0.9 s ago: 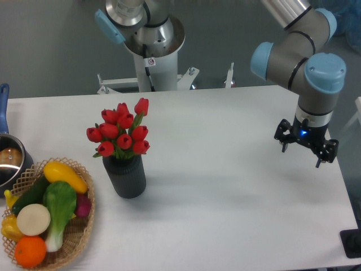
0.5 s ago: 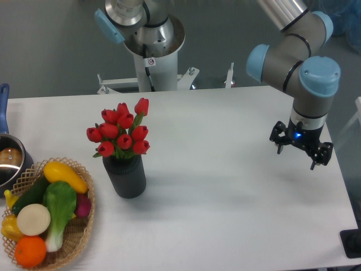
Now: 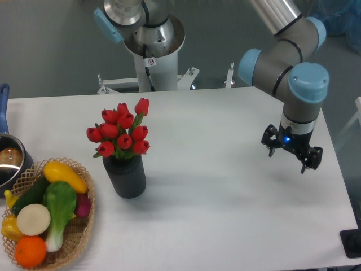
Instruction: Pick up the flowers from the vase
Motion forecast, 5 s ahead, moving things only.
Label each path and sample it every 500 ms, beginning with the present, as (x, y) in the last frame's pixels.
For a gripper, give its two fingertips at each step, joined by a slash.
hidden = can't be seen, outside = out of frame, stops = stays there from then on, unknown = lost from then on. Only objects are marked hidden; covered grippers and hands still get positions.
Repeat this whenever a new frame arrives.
orange fruit: (30, 251) (30, 251) (30, 251) (29, 255) (38, 270) hidden hidden hidden hidden hidden hidden
gripper: (301, 169)/(272, 154) (278, 167)/(252, 152) (257, 171)/(231, 155) (226, 168)/(200, 151) (221, 166)/(195, 148) (215, 173)/(187, 154) (193, 170)/(166, 148) (169, 157)/(145, 135) (152, 148)/(131, 126) (150, 147)/(129, 125) (139, 147)/(118, 124)

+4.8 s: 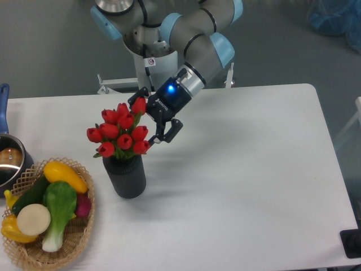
red tulip bouquet: (120, 134) (115, 135) (110, 136) (106, 130) (109, 123) (116, 118) (127, 113) (154, 114) (178, 122) (214, 131) (243, 146)
gripper: (144, 147)/(124, 124) (133, 147)/(117, 128) (124, 141)/(121, 138) (121, 134)/(121, 134) (125, 129)/(125, 129) (128, 123)/(128, 123) (136, 114)/(136, 114) (158, 108)/(158, 108) (193, 127)/(193, 127) (229, 131)/(229, 131) (251, 140)/(251, 140)

